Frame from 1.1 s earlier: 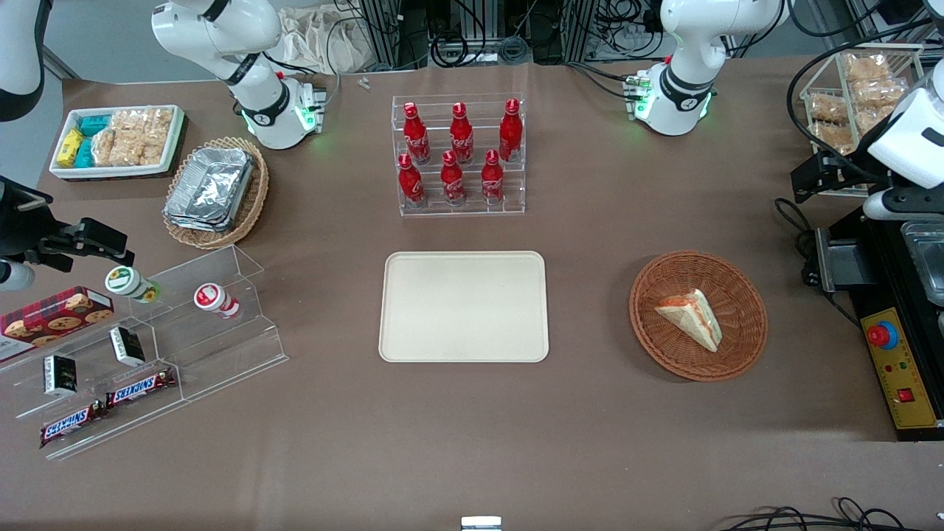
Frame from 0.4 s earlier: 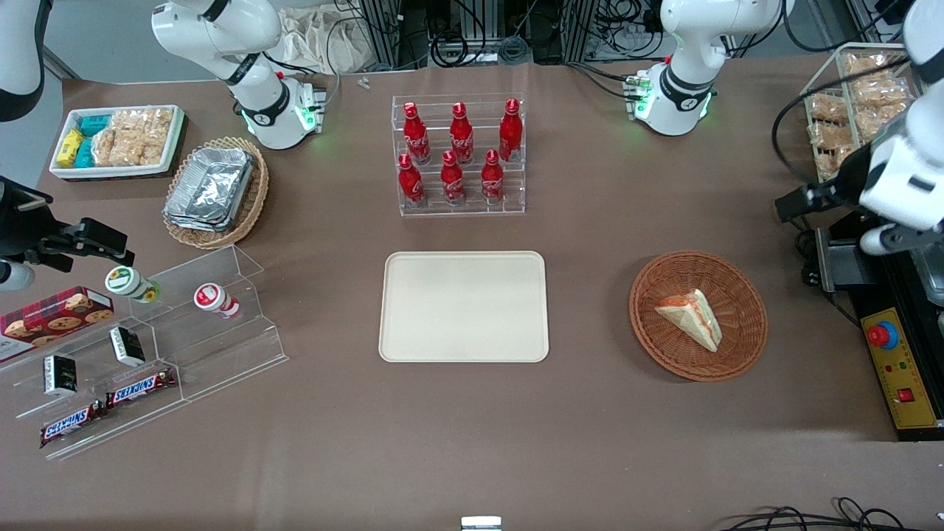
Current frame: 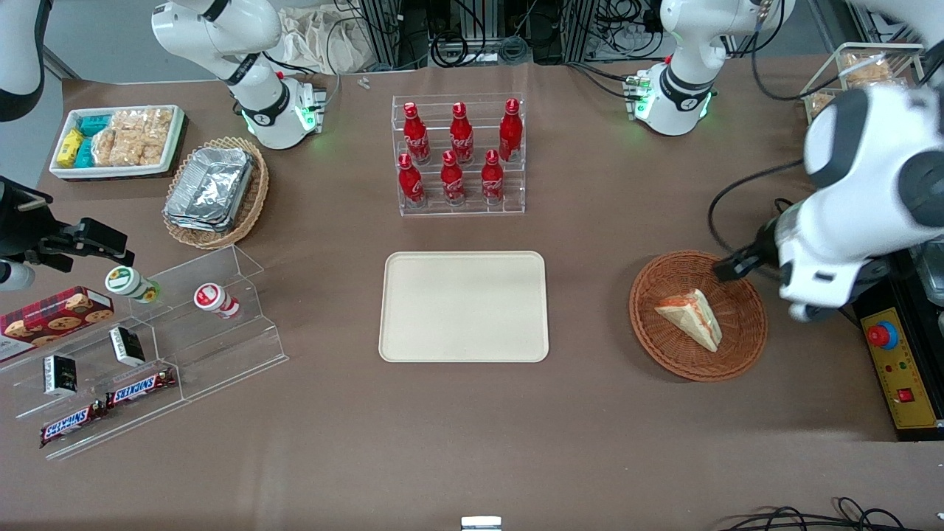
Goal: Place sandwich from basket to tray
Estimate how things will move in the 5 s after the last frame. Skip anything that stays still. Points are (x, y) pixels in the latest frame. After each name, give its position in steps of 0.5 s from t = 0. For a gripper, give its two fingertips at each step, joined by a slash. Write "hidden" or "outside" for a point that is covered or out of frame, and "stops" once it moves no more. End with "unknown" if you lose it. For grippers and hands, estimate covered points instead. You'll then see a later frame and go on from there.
triangular sandwich: (692, 317) (692, 317) (692, 317) (690, 320) (665, 306) (640, 291) (595, 292) (531, 308) (524, 309) stops
gripper: (721, 277)/(763, 248) (682, 324)/(710, 293) (682, 335)/(705, 302) (695, 331)/(703, 318) (708, 314)/(710, 311) (664, 266)/(665, 266) (557, 280)/(558, 280) (507, 297)/(508, 298) (499, 301)/(514, 303) (509, 299)/(555, 303) (621, 267)/(679, 266)

